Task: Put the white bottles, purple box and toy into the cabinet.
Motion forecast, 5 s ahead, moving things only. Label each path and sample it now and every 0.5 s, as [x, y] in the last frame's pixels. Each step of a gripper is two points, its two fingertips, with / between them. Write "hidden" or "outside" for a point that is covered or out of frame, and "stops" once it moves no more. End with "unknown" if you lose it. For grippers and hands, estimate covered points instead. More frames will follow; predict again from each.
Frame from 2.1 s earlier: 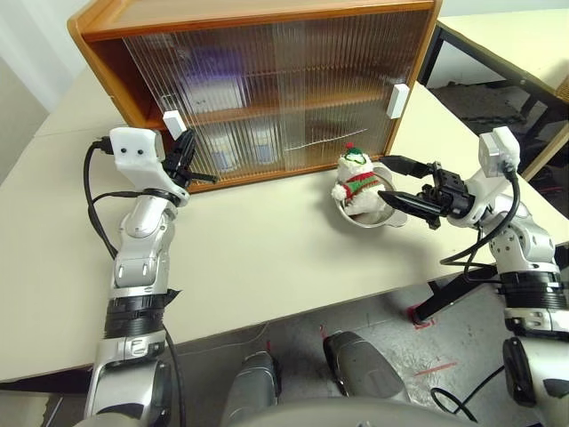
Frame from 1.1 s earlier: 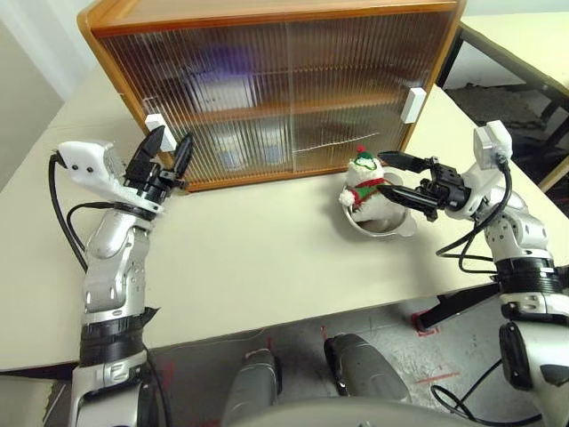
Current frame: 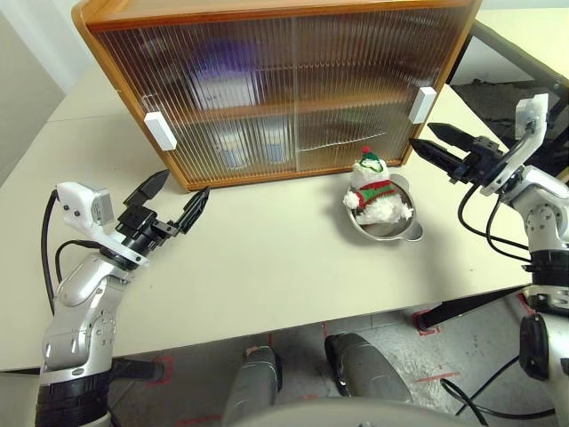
cracked ribbed glass sliding door: [365, 91] [365, 91] [365, 91] [365, 91] [364, 91] [353, 91] [322, 93] [291, 95] [264, 97] [250, 99] [242, 100]
left gripper: [170, 169]/[210, 187] [173, 182]/[212, 201] [189, 195]/[224, 223] [218, 203]/[246, 242] [222, 210]/[247, 252] [219, 213]/[245, 254] [216, 213]/[242, 254] [213, 214]/[240, 254] [211, 214]/[238, 254] [210, 215]/[237, 254] [208, 212]/[235, 251]
right gripper: [409, 139]/[427, 124] [418, 137]/[435, 127] [440, 111]/[444, 109] [445, 112]/[448, 111] [438, 104]/[440, 102] [419, 106]/[422, 103] [391, 108]/[393, 106] [363, 111]/[365, 109] [338, 113]/[340, 110] [325, 110]/[327, 108] [324, 111]/[327, 108]

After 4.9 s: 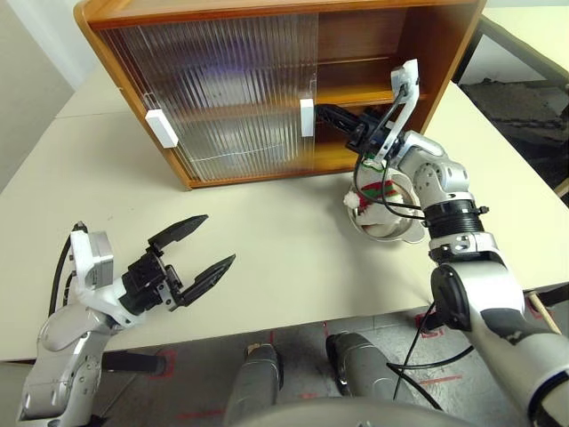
white Christmas plush toy: [378, 190] [383, 192] [383, 192] [383, 192] [385, 194] [388, 154] [389, 105] [388, 73] [382, 58] [369, 57] [368, 61]
left gripper: [209, 215]/[236, 254] [204, 206]/[232, 244] [208, 211]/[235, 252] [211, 214]/[236, 257] [207, 216]/[232, 260] [203, 214]/[229, 258] [200, 210]/[228, 254] stops
right gripper: [314, 109]/[317, 106] [380, 139]/[388, 125] [383, 173]/[401, 156] [368, 193]/[389, 176] [370, 193]/[382, 183] [375, 149]/[383, 144] [378, 99]/[386, 95] [379, 66]/[387, 63] [374, 49]/[383, 46] [366, 44]/[379, 40] [380, 67]/[399, 51]

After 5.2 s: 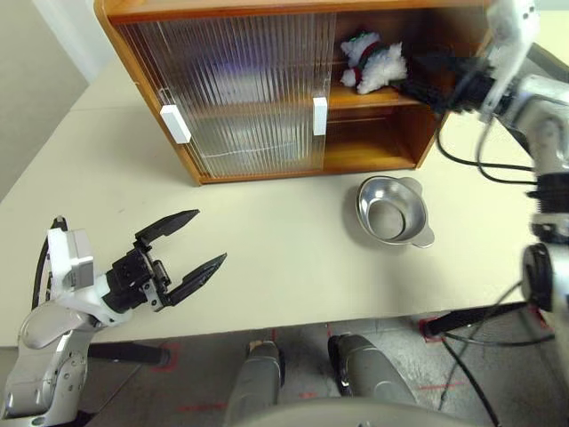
steel bowl with handles: [390, 210] [390, 210] [391, 210] [392, 211] [387, 200] [378, 179] [359, 164] [364, 145] [363, 133] [358, 135] [358, 135]
right gripper: [391, 84]/[413, 59] [445, 178]/[453, 169] [433, 211]/[439, 215] [414, 230]/[424, 244] [403, 225]/[408, 235] [397, 206]/[401, 211] [373, 190]/[375, 194] [369, 170]/[372, 173] [365, 155]/[366, 158] [364, 149]/[366, 156] [365, 151]/[370, 160]

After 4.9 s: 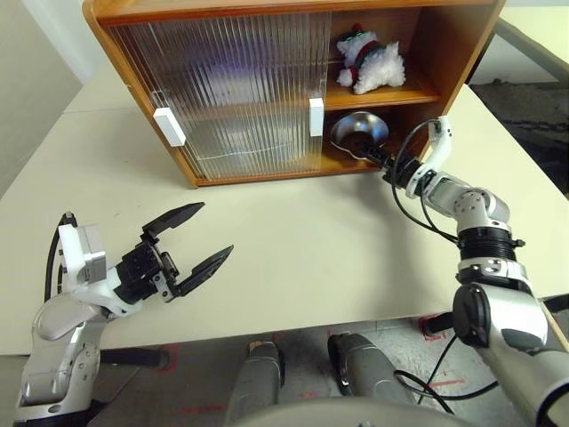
cracked ribbed glass sliding door: [246, 99] [246, 99] [246, 99] [246, 99] [246, 99] [249, 98] [263, 96] [275, 95] [298, 93] [333, 90] [362, 88]
left gripper: [205, 203]/[234, 246] [204, 205]/[233, 246] [200, 203]/[229, 245] [195, 204]/[226, 245] [193, 202]/[224, 243] [194, 199]/[225, 239] [197, 196]/[228, 236] stops
right gripper: [361, 145]/[366, 156] [379, 173]/[384, 176] [323, 159]/[328, 161] [288, 134]/[291, 137] [285, 123]/[287, 126] [292, 118]/[294, 121] [312, 121]/[315, 124] [328, 121]/[330, 124] [348, 119]/[351, 121] [375, 114]/[378, 116] [397, 113]/[400, 114]

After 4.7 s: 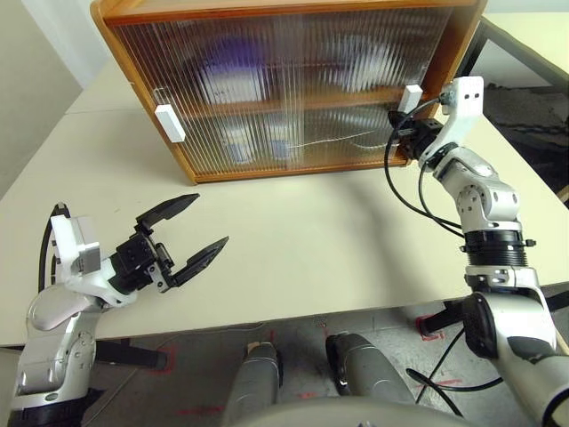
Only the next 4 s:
cracked ribbed glass sliding door: [349, 89] [370, 87] stops
left gripper: [200, 194]/[229, 237] [200, 195]/[229, 237] [200, 196]/[229, 238] [169, 207]/[203, 238] [87, 220]/[134, 223] [34, 230]/[87, 219] stops
right gripper: [388, 112]/[390, 114] [404, 113]/[406, 115] [394, 114]/[397, 116] [370, 147]/[391, 141] [427, 164]/[444, 159] [460, 149]/[490, 147] [459, 149]/[489, 146] stops

